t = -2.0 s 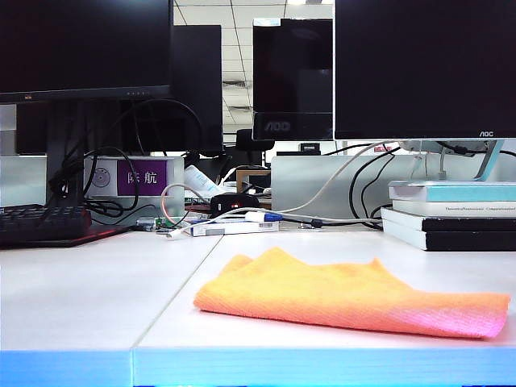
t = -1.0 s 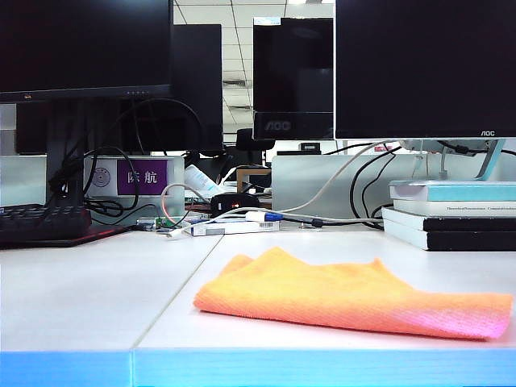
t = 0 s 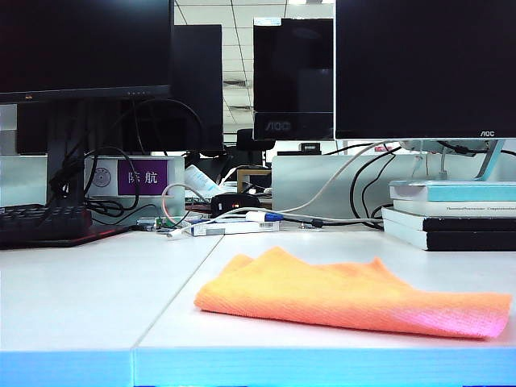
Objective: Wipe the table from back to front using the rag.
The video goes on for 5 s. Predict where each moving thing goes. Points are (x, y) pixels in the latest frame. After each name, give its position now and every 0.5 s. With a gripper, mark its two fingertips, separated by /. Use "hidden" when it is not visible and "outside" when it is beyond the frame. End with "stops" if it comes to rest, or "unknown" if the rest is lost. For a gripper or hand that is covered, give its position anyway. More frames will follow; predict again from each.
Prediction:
orange rag: (343, 296) (343, 296) (343, 296) (343, 296) (342, 295) (337, 292) (348, 305) (352, 311) (322, 296) (330, 276) (337, 265)
robot's right gripper: outside outside (327, 111)/(351, 125) (299, 216)/(332, 226) (298, 277)/(332, 277) (300, 298)/(303, 297) (307, 308)/(312, 307) (322, 323)/(326, 322) (297, 303)/(301, 302) (302, 279)/(306, 279) (316, 268)/(320, 267)

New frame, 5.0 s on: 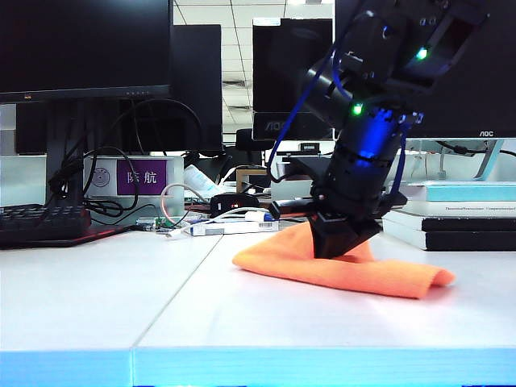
orange rag: (337, 264) (338, 256) (323, 247) (314, 240) (307, 235) (301, 230) (300, 225) (298, 224) (290, 216) (285, 211) (283, 199)
robot's right gripper: (315, 268)/(319, 267) (316, 260)/(320, 259) (305, 253)/(308, 252) (300, 244)/(303, 244) (292, 239)/(295, 239) (289, 234)/(292, 234) (291, 231)/(293, 231) (283, 228)/(303, 224) (272, 193)/(288, 192) (266, 165)/(271, 165) (247, 147)/(262, 147)

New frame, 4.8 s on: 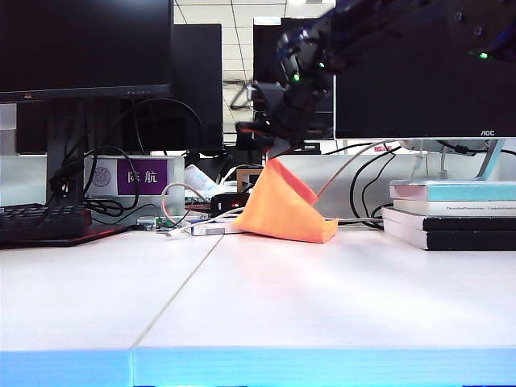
orange rag: (281, 207) (285, 189) (283, 202) (281, 221) stops
robot's left gripper: outside outside outside outside outside outside outside outside (31, 69)/(31, 69) (24, 84)/(24, 84) (24, 84)/(24, 84)
robot's right gripper: (252, 155)/(262, 156) (246, 122)/(267, 123) (252, 117)/(254, 118) (257, 57)/(258, 57) outside outside outside outside outside outside outside

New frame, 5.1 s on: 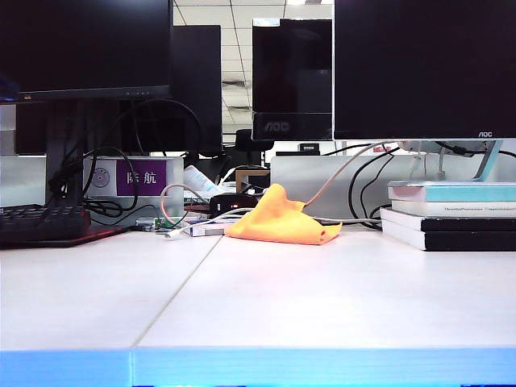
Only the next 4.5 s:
robot's left gripper: (22, 85)/(22, 85) (22, 84)/(22, 84) (22, 84)/(22, 84) (22, 84)/(22, 84) outside outside outside stops

